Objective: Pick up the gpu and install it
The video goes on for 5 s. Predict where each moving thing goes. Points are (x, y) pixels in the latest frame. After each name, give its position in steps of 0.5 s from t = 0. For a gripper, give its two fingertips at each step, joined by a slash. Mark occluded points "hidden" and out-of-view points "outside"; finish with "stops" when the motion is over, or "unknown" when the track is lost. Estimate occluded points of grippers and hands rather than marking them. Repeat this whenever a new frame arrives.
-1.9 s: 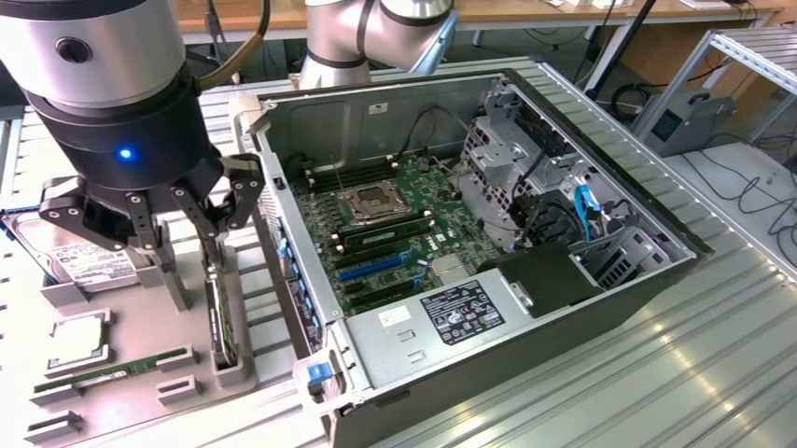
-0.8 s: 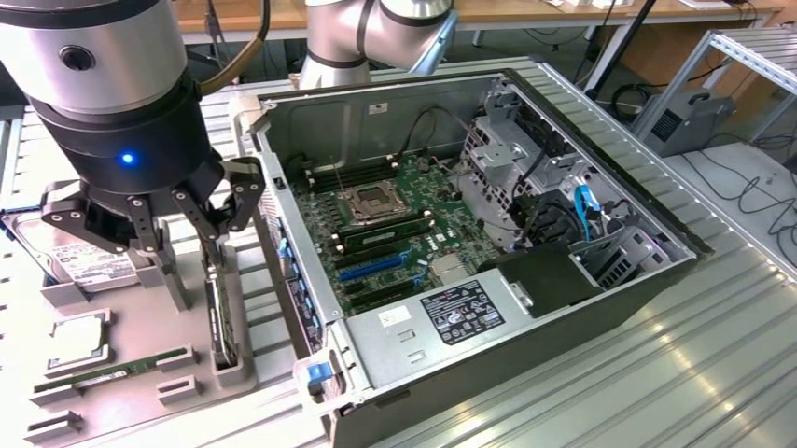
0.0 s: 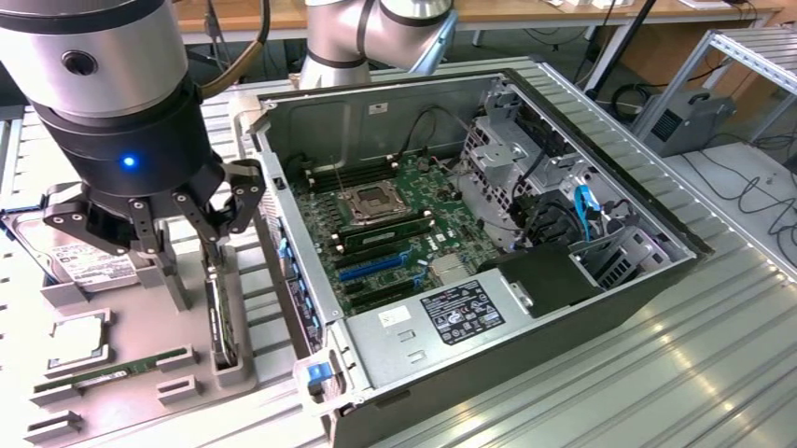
gripper: (169, 274)/(220, 266) (170, 275)/(220, 267) (171, 276)/(220, 268) (171, 277)/(221, 269) (172, 279)/(222, 270) (173, 280)/(222, 272) (174, 282)/(222, 273) (175, 284)/(222, 275) stops

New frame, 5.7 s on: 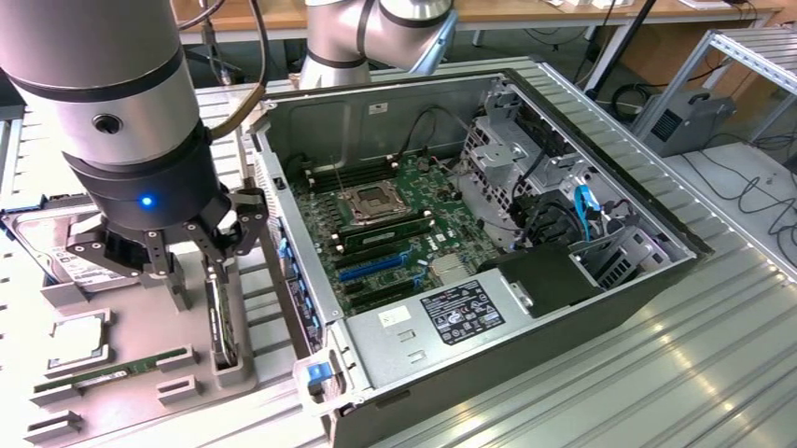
gripper: (178, 292)/(225, 284) (179, 294)/(226, 286) (180, 296)/(227, 287) (181, 298)/(227, 289) (181, 299)/(228, 290) (182, 301)/(228, 291) (183, 303)/(228, 293) stops

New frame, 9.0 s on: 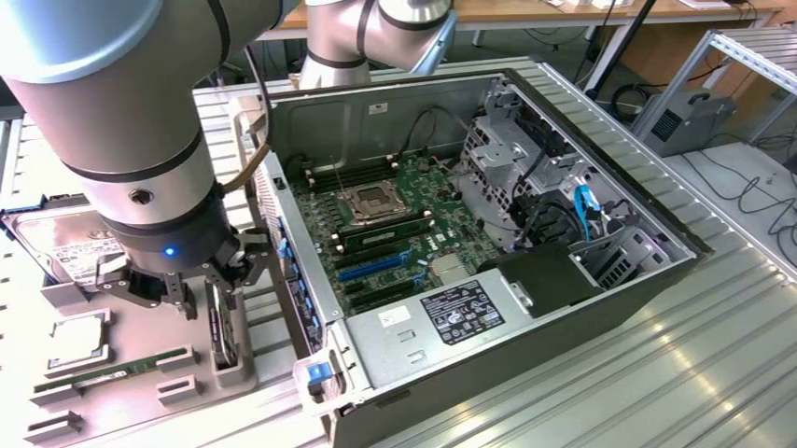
gripper: (191, 319)/(233, 309) (199, 310)/(227, 303) (204, 305)/(224, 300) (203, 304)/(224, 299) (203, 303)/(224, 298) (202, 303)/(223, 298) stops

